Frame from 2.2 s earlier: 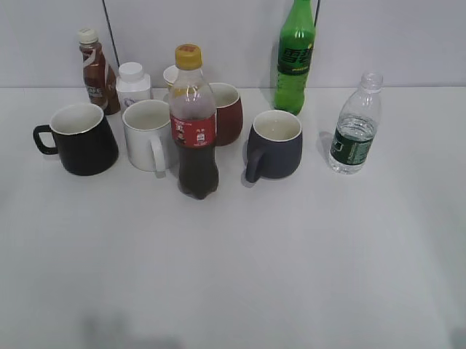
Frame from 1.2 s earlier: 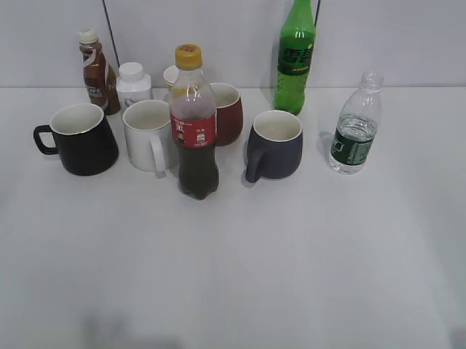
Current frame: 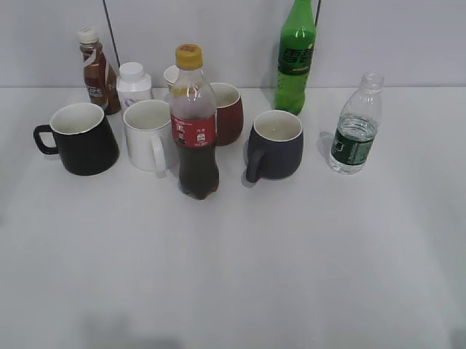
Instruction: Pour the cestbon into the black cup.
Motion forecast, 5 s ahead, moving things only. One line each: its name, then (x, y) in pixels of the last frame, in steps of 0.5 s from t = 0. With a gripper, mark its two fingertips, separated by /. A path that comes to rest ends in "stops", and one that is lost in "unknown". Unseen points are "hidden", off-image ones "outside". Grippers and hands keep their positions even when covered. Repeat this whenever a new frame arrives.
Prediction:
black mug: (81, 139) (81, 139) (81, 139) (81, 139) (81, 139) (81, 138) (75, 142) (68, 145) (64, 139) (64, 129) (107, 137)
clear Cestbon water bottle: (356, 127) (356, 127) (356, 127) (356, 127) (356, 127) (356, 127) (356, 127) (356, 127) (357, 127) (358, 127) (350, 113)
robot's left gripper: outside outside outside/(27, 159) (19, 154)/(44, 156) (33, 145)/(55, 148) (36, 131)/(57, 134) (57, 126)/(59, 126) (44, 129)/(46, 129) (26, 113)/(29, 113) (31, 106)/(34, 107) (64, 106)/(67, 106)
robot's right gripper: outside outside outside outside outside outside outside outside (397, 130)/(437, 124) (351, 163)/(387, 157) (336, 132)/(360, 127)

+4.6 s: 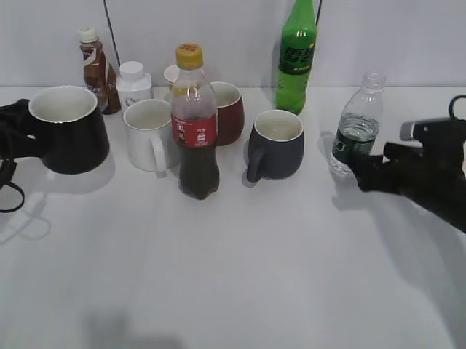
black mug: (68, 129) (112, 138) (156, 146) (196, 169) (215, 183) (219, 187) (221, 187) (222, 182) (222, 178) (134, 133) (64, 119)
clear Cestbon water bottle: (358, 127) (349, 111) (340, 95) (317, 104) (303, 104) (300, 88) (299, 84) (298, 95) (297, 105) (360, 81) (388, 95)
robot's left gripper: (36, 107)/(39, 107) (64, 103)/(67, 104) (117, 107)/(120, 107) (172, 137)/(174, 138) (182, 142)/(184, 143) (186, 144)/(188, 145) (195, 149)/(197, 151) (195, 148)/(197, 150) (189, 137)/(192, 138) (102, 110)/(105, 110) outside
robot's right gripper: (349, 156)/(385, 150) (337, 132)/(360, 127) (328, 122)/(356, 105) (304, 119)/(326, 86) (295, 119)/(307, 80) (299, 101)/(307, 59) (303, 78)/(309, 35) (303, 74)/(310, 31) (288, 121)/(302, 82) (338, 93)/(372, 78) (363, 99)/(393, 94)

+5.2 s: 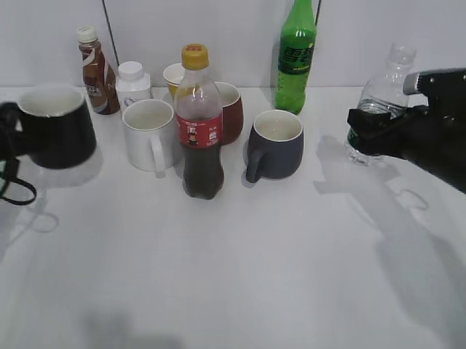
black mug: (55, 127) (83, 133) (82, 142) stops
clear Cestbon water bottle: (379, 109) (370, 112) (366, 121) (364, 124) (360, 134) (352, 136) stops
robot's left gripper: (12, 107)/(15, 107) (50, 120)/(52, 120) (46, 132)/(51, 133) (39, 140)/(52, 140) (31, 161)/(47, 162) (16, 164)/(32, 165) outside/(9, 120) outside outside stops
robot's right gripper: (354, 116)/(382, 111) (346, 117)/(373, 114) (342, 127)/(368, 123) (341, 130)/(367, 125) (336, 141)/(362, 136) (327, 143)/(361, 135) (355, 61)/(399, 50) (457, 12)/outside outside outside outside

